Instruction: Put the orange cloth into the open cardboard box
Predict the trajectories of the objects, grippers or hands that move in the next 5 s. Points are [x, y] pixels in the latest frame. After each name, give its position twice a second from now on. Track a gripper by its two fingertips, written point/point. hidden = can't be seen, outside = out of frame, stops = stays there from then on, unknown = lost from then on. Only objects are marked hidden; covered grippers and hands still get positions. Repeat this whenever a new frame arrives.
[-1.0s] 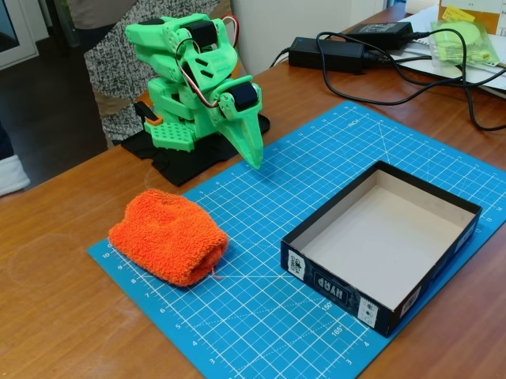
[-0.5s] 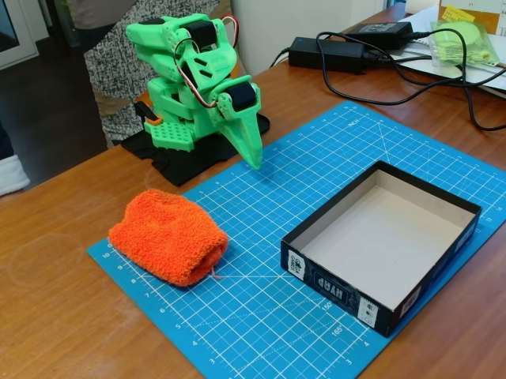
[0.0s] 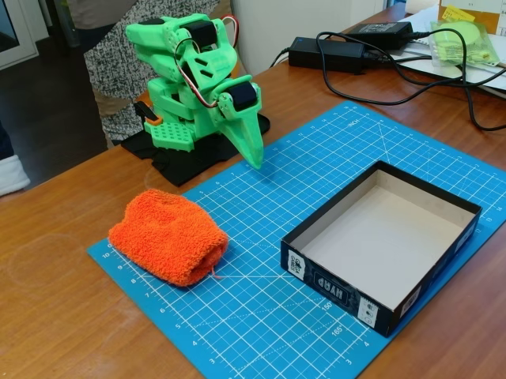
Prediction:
orange fluffy cloth: [168, 237] [168, 237] [168, 237] [168, 237] [168, 237] [166, 241] [162, 247] [151, 243] [213, 202] [275, 205] [333, 221]
gripper: [259, 167]/[259, 167] [259, 167]/[259, 167] [220, 151]/[228, 147] [154, 187]/[193, 186] [151, 189]/[185, 190] [161, 175]/[192, 180] [140, 233]/[166, 249] [132, 244]/[138, 248] [172, 211]/[173, 212] [283, 166]/[284, 167] [342, 203]/[343, 204]

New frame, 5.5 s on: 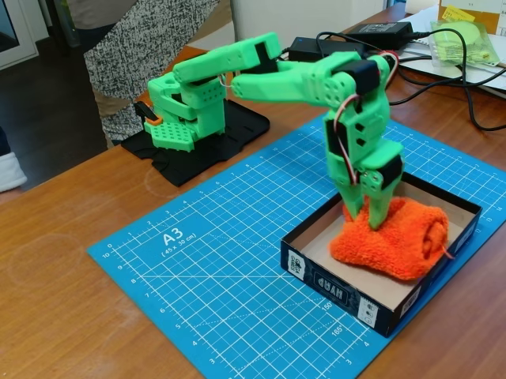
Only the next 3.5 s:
gripper: [365, 226]/[367, 227] [364, 229]/[409, 249] [347, 127]/[399, 130] [265, 16]/outside [262, 143]/[269, 137] [261, 158]/[261, 158] [255, 161]/[255, 161] [256, 161]/[256, 161]

